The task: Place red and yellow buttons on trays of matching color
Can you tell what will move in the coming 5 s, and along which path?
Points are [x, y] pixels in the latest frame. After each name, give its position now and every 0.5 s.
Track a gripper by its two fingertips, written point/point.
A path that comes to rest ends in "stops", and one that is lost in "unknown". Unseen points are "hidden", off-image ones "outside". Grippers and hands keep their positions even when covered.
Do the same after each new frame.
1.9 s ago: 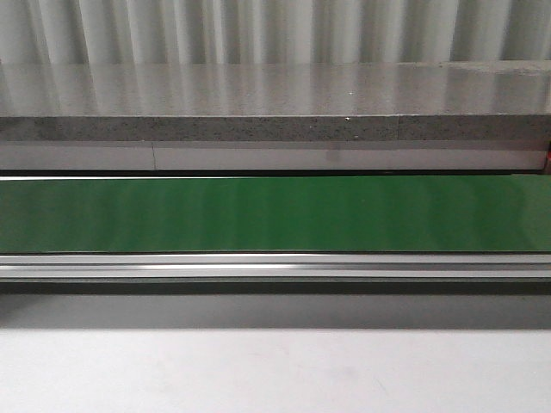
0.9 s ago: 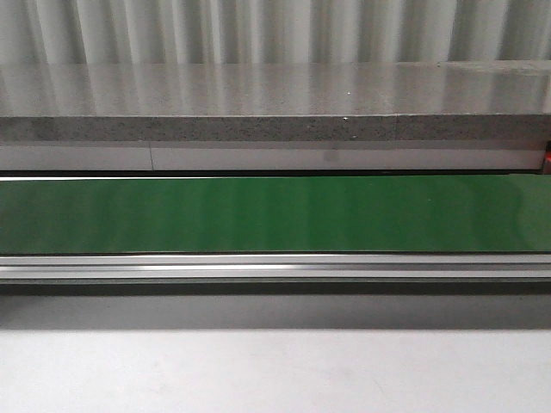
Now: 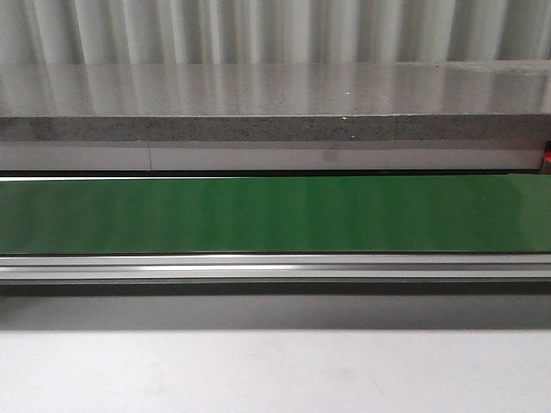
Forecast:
yellow push button: hidden hidden [10, 177] [45, 176] [82, 176] [115, 176] [147, 176] [183, 176] [219, 175] [253, 175] [289, 175]
red push button: hidden hidden hidden hidden hidden hidden hidden hidden [0, 202] [5, 188] [28, 178]

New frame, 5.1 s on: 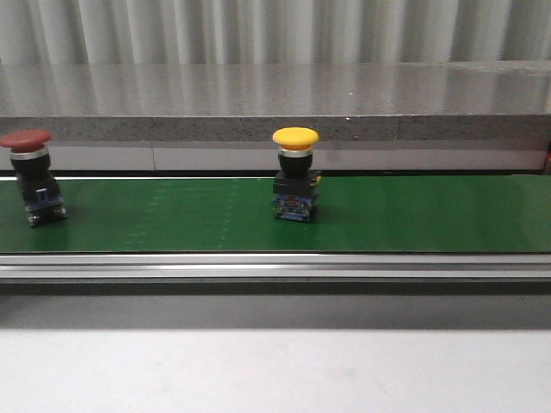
yellow push button: [296, 175] [327, 175] [362, 174] [395, 173] [428, 173] [435, 172] hidden hidden hidden hidden hidden
red push button: [34, 178] [64, 178] [98, 177] [133, 177] [168, 176] [202, 176] [235, 176] [269, 176] [304, 176] [340, 176] [375, 175]
black robot gripper: outside outside [451, 83]/[532, 88] [426, 124]/[491, 120] [401, 164]/[450, 152] [395, 172]/[439, 158] outside outside outside outside outside

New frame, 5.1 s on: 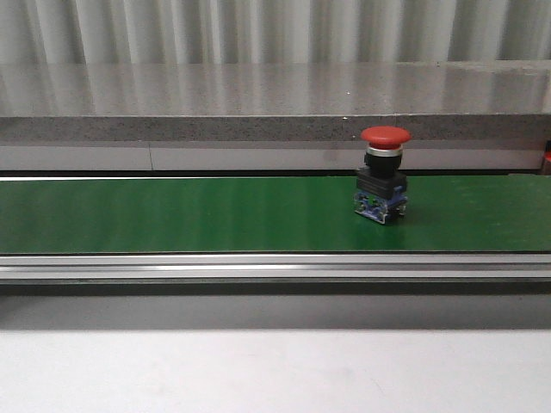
red push button: [382, 175] [418, 175] [456, 175] [496, 174] [534, 174] [549, 188] hidden hidden hidden hidden hidden

